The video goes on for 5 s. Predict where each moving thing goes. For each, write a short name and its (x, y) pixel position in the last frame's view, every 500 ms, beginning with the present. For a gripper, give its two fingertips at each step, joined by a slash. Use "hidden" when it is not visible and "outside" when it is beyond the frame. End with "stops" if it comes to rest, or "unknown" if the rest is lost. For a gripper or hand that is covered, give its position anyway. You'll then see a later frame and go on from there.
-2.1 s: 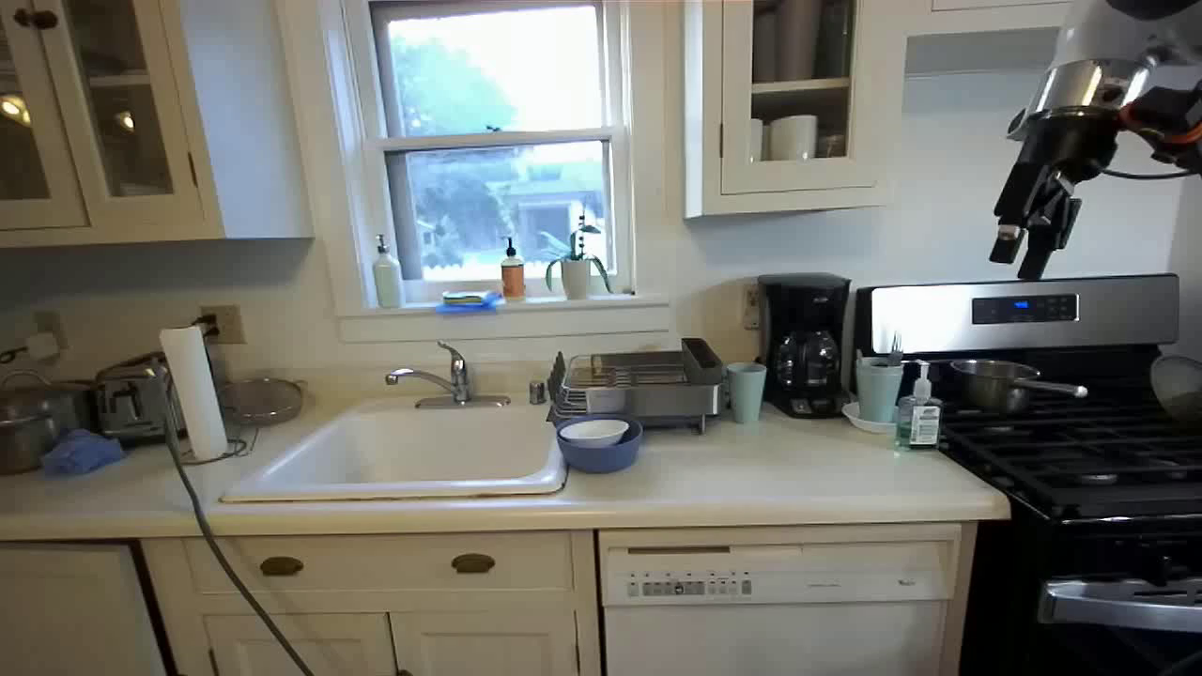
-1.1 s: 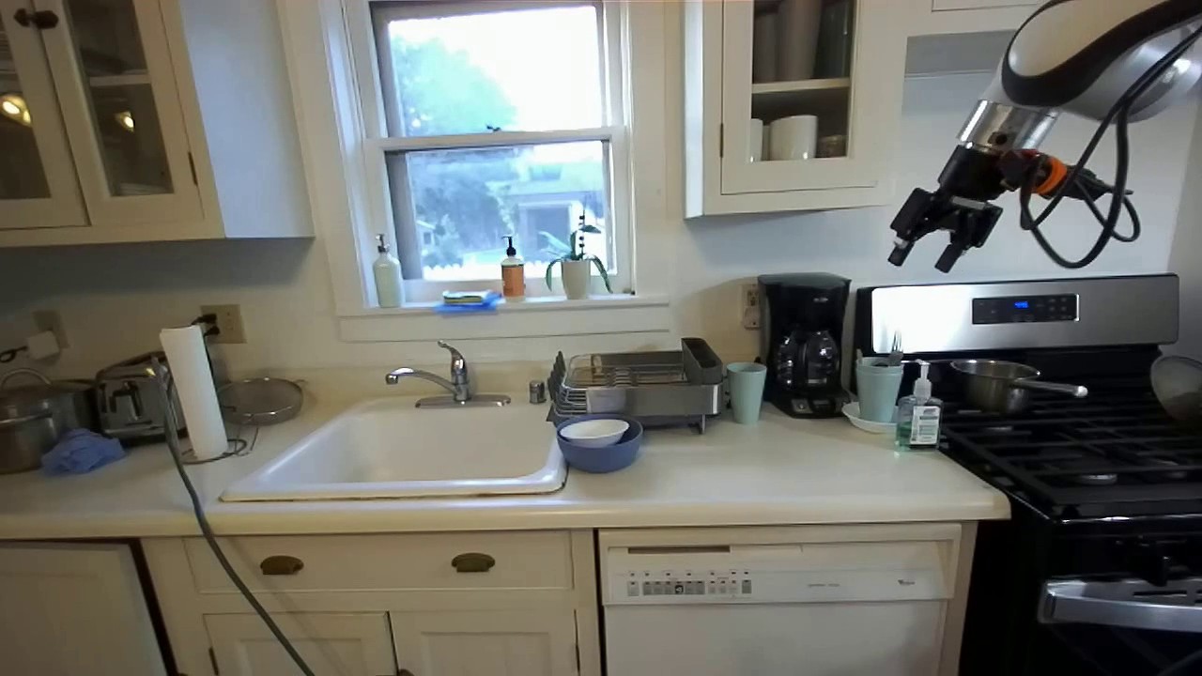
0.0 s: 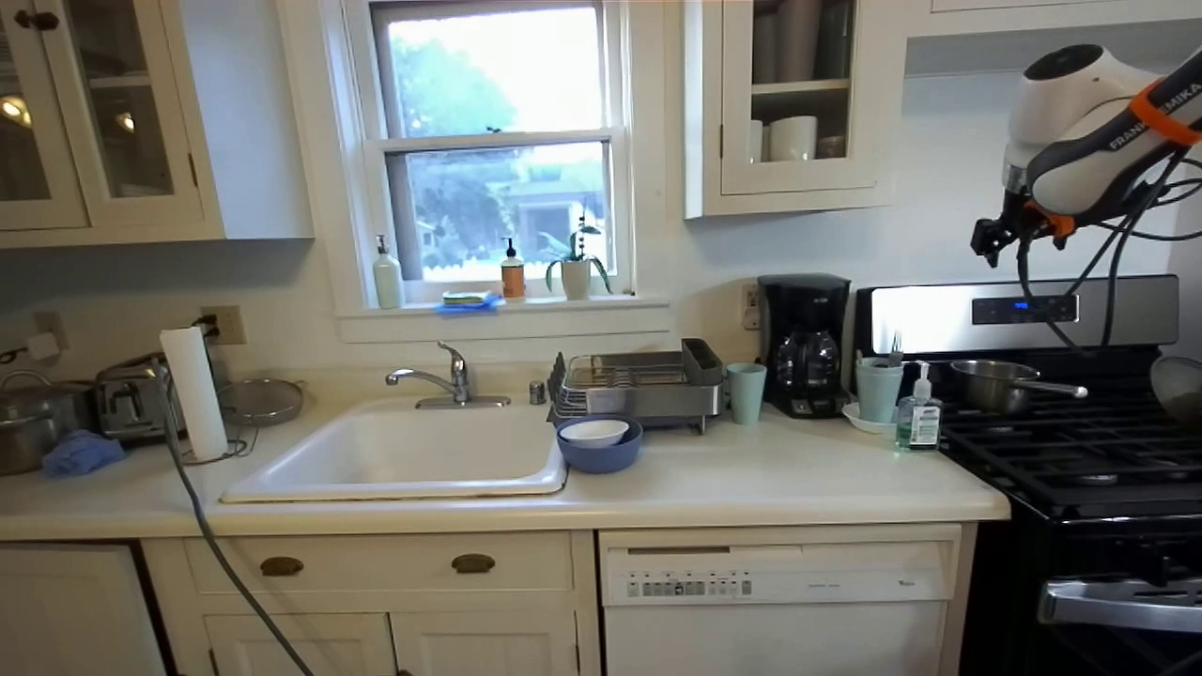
gripper: (1050, 246)/(989, 263) (1136, 267)/(1065, 285) (1132, 269)/(1062, 287) (1108, 282)/(1040, 297) (1111, 281)/(1051, 289) (1163, 289)/(1104, 295) outside/(1162, 316) outside/(1153, 314) (1177, 335)/(1119, 339) (1151, 338)/(1097, 340) (1171, 339)/(1116, 341)

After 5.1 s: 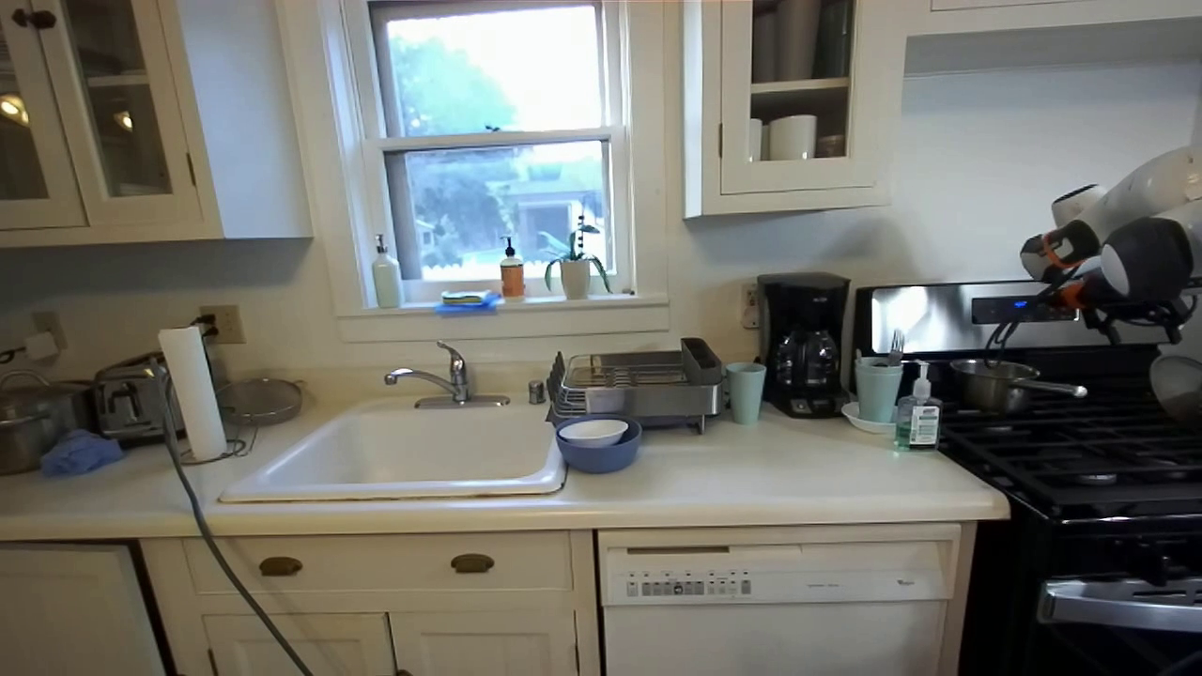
shiny metal bowl: (1191, 391) (1191, 391) (1191, 391) (1191, 391) (1191, 391) (1191, 391) (1189, 390) (1186, 384) (1185, 372) (1184, 360) (1179, 349)
gripper: (1174, 340)/(1119, 342) (1177, 354)/(1126, 355) (1174, 357)/(1130, 358) (1169, 363)/(1142, 363) (1169, 367)/(1150, 367) (1159, 365)/(1155, 365) (1159, 364)/(1155, 364) (1154, 355)/(1150, 355) (1153, 342)/(1149, 342) (1152, 327)/(1148, 327) (1135, 315)/(1131, 315)

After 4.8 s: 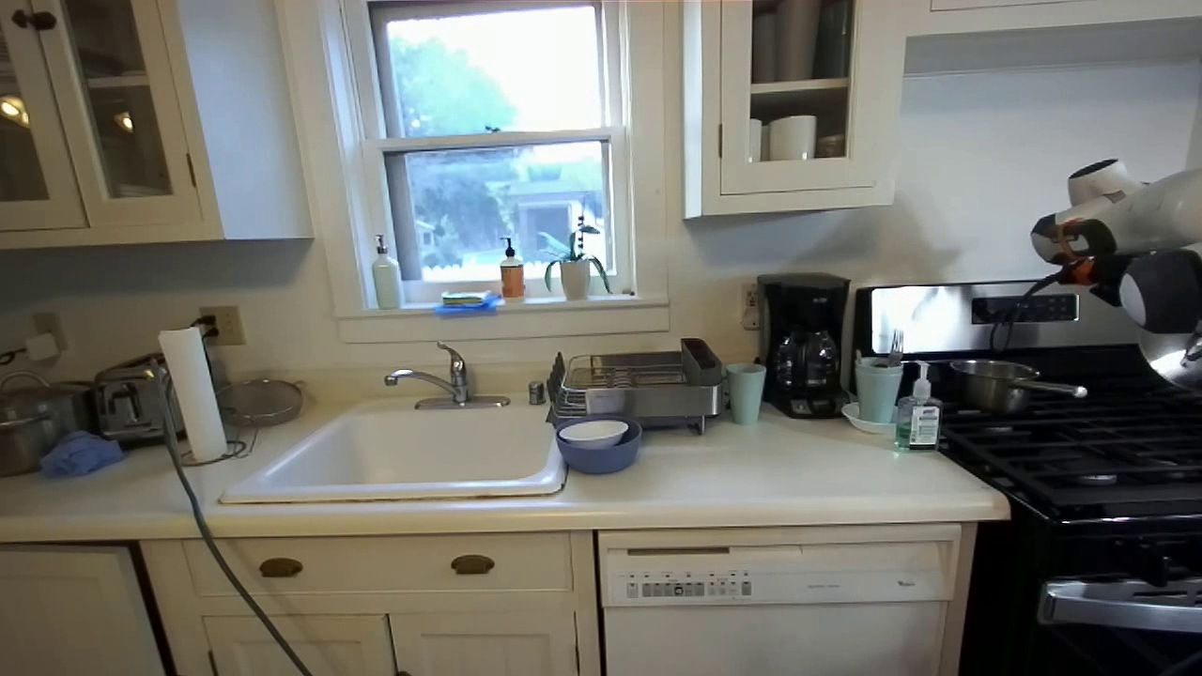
shiny metal bowl: (1181, 353) (1176, 344) (1181, 336) (1186, 327) (1191, 330) (1196, 342) (1198, 351) (1198, 356) (1200, 361) stops
gripper: (1146, 320)/(1142, 320) (1126, 304)/(1122, 304) (1167, 274)/(1163, 274) outside outside outside outside outside outside outside outside

